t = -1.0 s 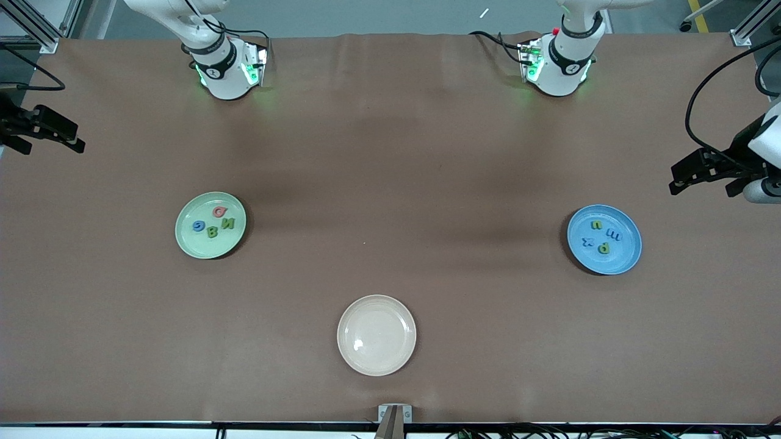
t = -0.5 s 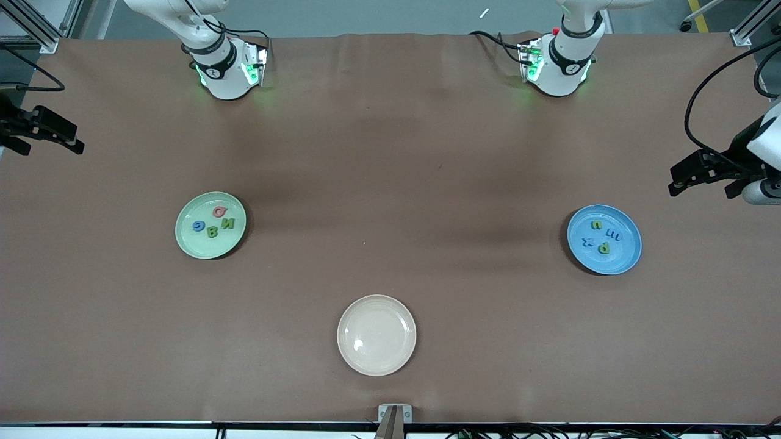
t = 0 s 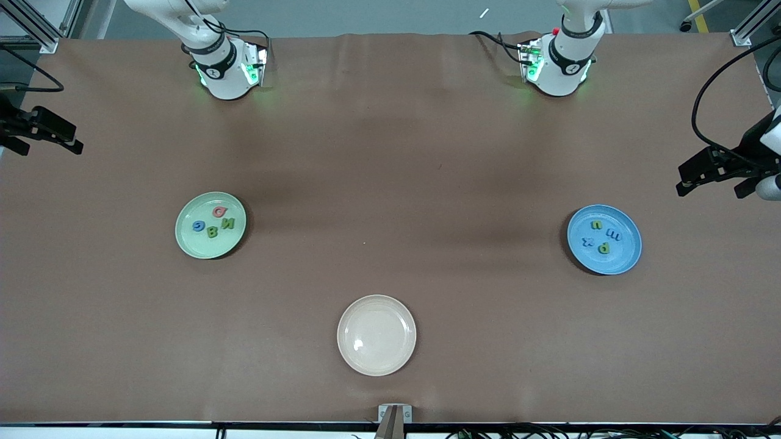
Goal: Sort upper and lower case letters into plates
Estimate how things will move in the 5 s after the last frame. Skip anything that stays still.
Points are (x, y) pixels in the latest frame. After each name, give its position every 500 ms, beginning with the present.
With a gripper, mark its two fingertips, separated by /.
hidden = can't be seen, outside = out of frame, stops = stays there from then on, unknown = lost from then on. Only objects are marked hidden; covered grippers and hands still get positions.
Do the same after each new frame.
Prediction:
robot's left gripper: (680, 193)/(733, 195) (692, 182)/(746, 182) (697, 176)/(752, 176) (698, 176)/(754, 176) (699, 176)/(754, 176) (694, 170)/(749, 171) (694, 164)/(749, 164) stops

